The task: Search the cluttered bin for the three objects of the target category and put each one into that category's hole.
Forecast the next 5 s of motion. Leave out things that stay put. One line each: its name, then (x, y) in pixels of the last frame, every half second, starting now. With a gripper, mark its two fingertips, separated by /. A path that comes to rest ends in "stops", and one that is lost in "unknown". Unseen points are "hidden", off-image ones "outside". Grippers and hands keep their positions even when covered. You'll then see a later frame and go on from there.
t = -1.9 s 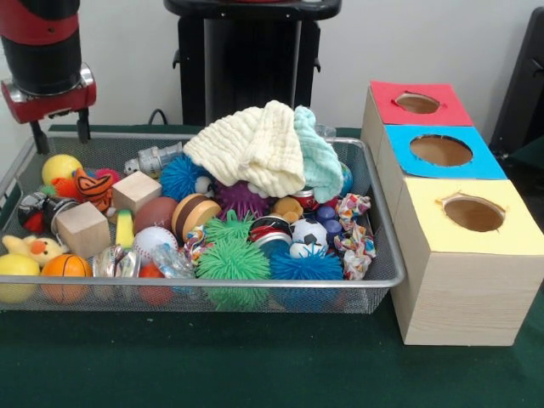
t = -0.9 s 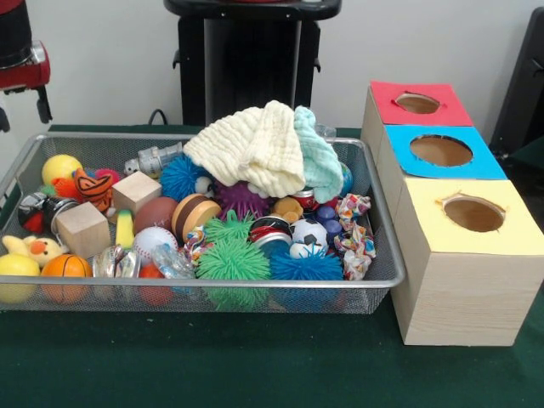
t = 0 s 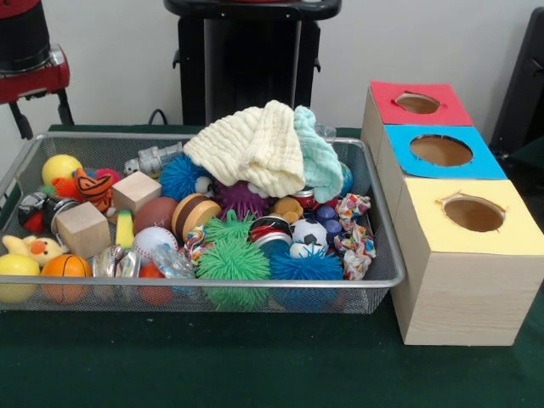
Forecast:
gripper: (58, 131)/(28, 140) (59, 150)/(29, 158) (69, 158)/(40, 168) (79, 163)/(51, 173) (94, 170)/(67, 181) (104, 176)/(79, 187) (106, 181)/(82, 192) (98, 188)/(72, 198) (90, 190)/(63, 200) (95, 192)/(69, 203) (94, 192)/(68, 203)

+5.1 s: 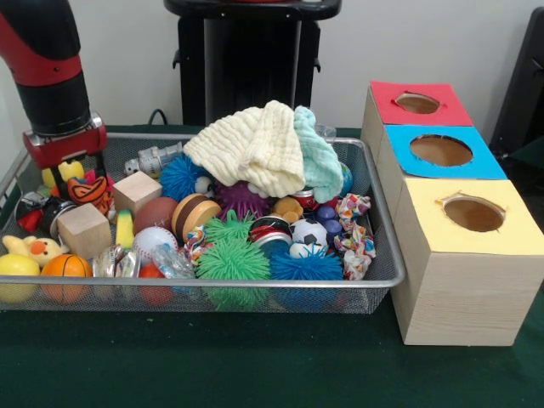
orange striped tiger plush: (90, 195) (92, 195) (92, 196) (94, 196) (100, 196) (105, 190) (118, 164) (144, 138) (201, 113) (264, 91) (319, 77)
gripper: (96, 192)/(69, 203) (98, 191)/(71, 201) (99, 194)/(72, 204) (97, 197)/(76, 204) (93, 199)/(92, 200) (97, 192)/(97, 192) (107, 162)/(106, 162) (138, 133)/(138, 134) (190, 110)/(189, 110) (262, 86)/(262, 86) (322, 71)/(321, 72)

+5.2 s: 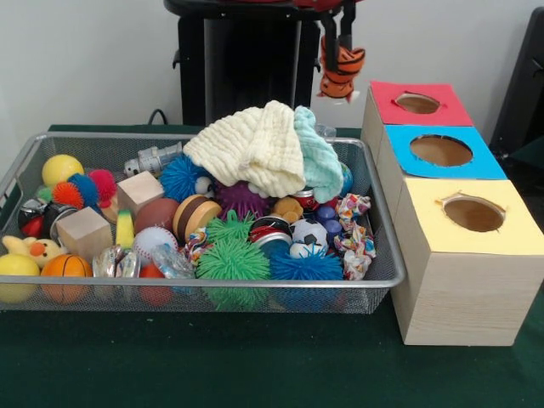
orange striped tiger plush: (341, 71) (376, 66) (390, 63) (395, 67) (399, 73) (406, 71) (421, 71) (421, 74) (413, 77) (412, 80) (417, 88)
gripper: (341, 68)/(340, 68) (375, 64)/(375, 64) (390, 61)/(389, 61) (392, 64)/(392, 65) (395, 72)/(394, 72) (403, 70)/(403, 70) (419, 69)/(419, 70) (419, 73)/(418, 73) (410, 75)/(410, 75) (410, 78)/(409, 78) (414, 78)/(406, 80)

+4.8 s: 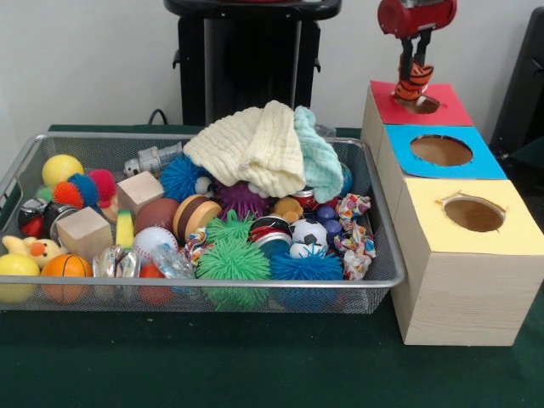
orange striped tiger plush: (413, 81) (420, 96) (420, 97) (420, 97) (420, 98) (420, 97) (420, 97) (422, 97) stops
gripper: (410, 79)/(410, 79) (420, 76)/(401, 82) (423, 78)/(403, 84) (426, 76)/(406, 82) (421, 78)/(421, 78) (419, 76)/(419, 76) (408, 78)/(408, 78) (398, 95)/(398, 95) (402, 103)/(402, 103) (401, 107)/(401, 107) (401, 111)/(401, 111)

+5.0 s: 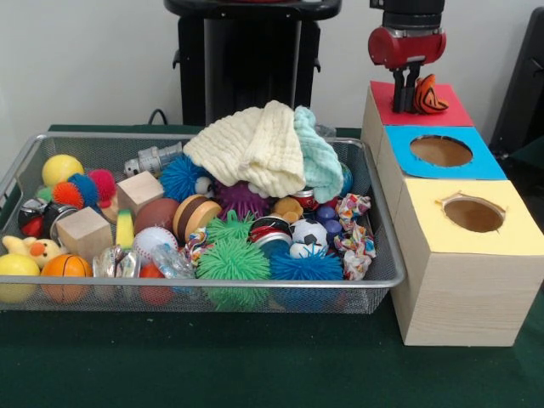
orange striped tiger plush: (426, 97) (426, 96) (428, 94) (431, 88) (431, 86) (429, 87) (422, 97) stops
gripper: (401, 111)/(401, 111) (401, 110)/(401, 110) (403, 106)/(403, 106) (410, 94)/(410, 94) (408, 89)/(408, 89) (408, 89)/(408, 89) (397, 82)/(397, 82) (388, 71)/(388, 71) (386, 70)/(386, 70) (411, 76)/(411, 76) (424, 78)/(424, 78)

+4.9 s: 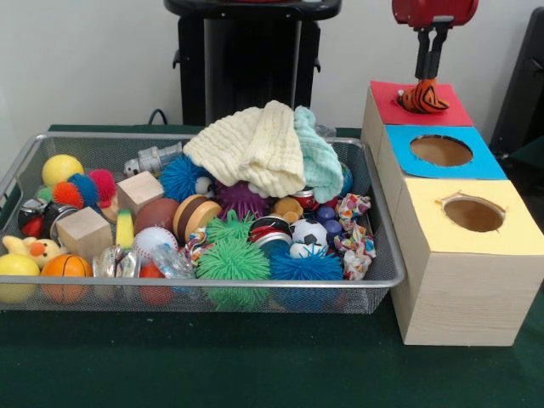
gripper: (424, 78)/(424, 78) (424, 80)/(424, 80) (416, 88)/(416, 88) (412, 94)/(412, 94) (409, 86)/(409, 86) (379, 54)/(379, 54) (315, 40)/(315, 40) (215, 33)/(215, 33) (131, 41)/(131, 41) (101, 59)/(101, 59) (102, 85)/(102, 85)

